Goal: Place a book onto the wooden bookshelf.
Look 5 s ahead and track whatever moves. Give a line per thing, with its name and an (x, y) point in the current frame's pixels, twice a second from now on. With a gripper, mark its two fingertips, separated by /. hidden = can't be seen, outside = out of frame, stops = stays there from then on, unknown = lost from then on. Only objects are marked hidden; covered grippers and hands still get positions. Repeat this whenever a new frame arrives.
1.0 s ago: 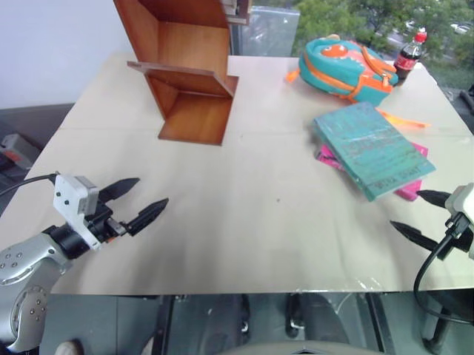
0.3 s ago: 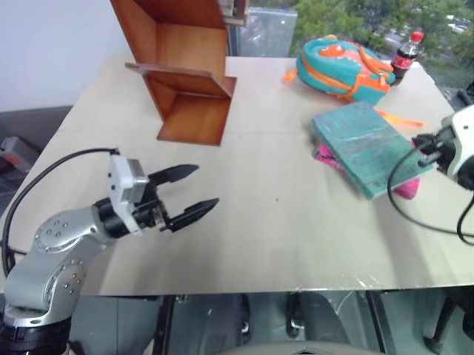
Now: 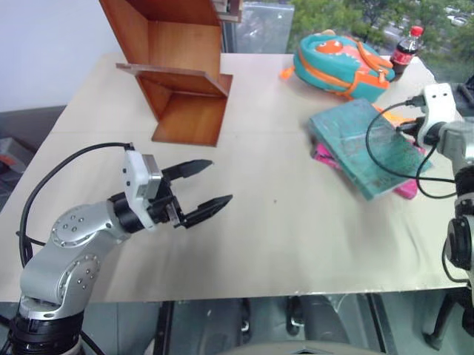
teal book: (370, 149) (354, 152) (362, 155) (362, 155) (362, 155) (357, 155) (350, 155) (341, 153) (343, 154) (343, 153) (333, 147)
left gripper: (213, 162)/(233, 196) (206, 168)/(229, 199) (228, 166)/(250, 194) (271, 170)/(290, 174) (331, 154)/(337, 151) (325, 156)/(330, 151) (317, 160)/(321, 155) (308, 161)/(312, 155) (314, 162)/(319, 151) (323, 165)/(329, 155) (313, 160)/(317, 150)
right gripper: (397, 132)/(396, 127) (387, 138)/(386, 134) (398, 146)/(421, 135) (371, 216)/(404, 188) (369, 210)/(407, 183) (365, 205)/(404, 178) (361, 199)/(400, 173) (358, 198)/(396, 173) (355, 206)/(393, 181) (358, 212)/(397, 186) (356, 210)/(396, 182)

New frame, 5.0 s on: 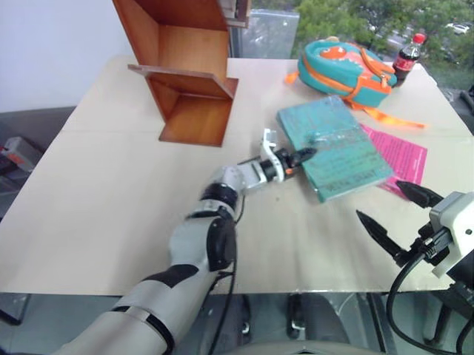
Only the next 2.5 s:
teal book: (333, 147) (350, 49) (213, 49) (201, 54) (189, 59) (184, 61)
left gripper: (313, 160)/(317, 150) (289, 70)/(295, 79) (210, 44)/(216, 55) (194, 68)/(209, 91) (179, 91)/(202, 126) (179, 129)/(207, 159)
right gripper: (356, 210)/(396, 182) (334, 196)/(367, 167) (315, 183)/(344, 153) (313, 170)/(340, 137) (311, 158)/(337, 121) (313, 168)/(338, 135)

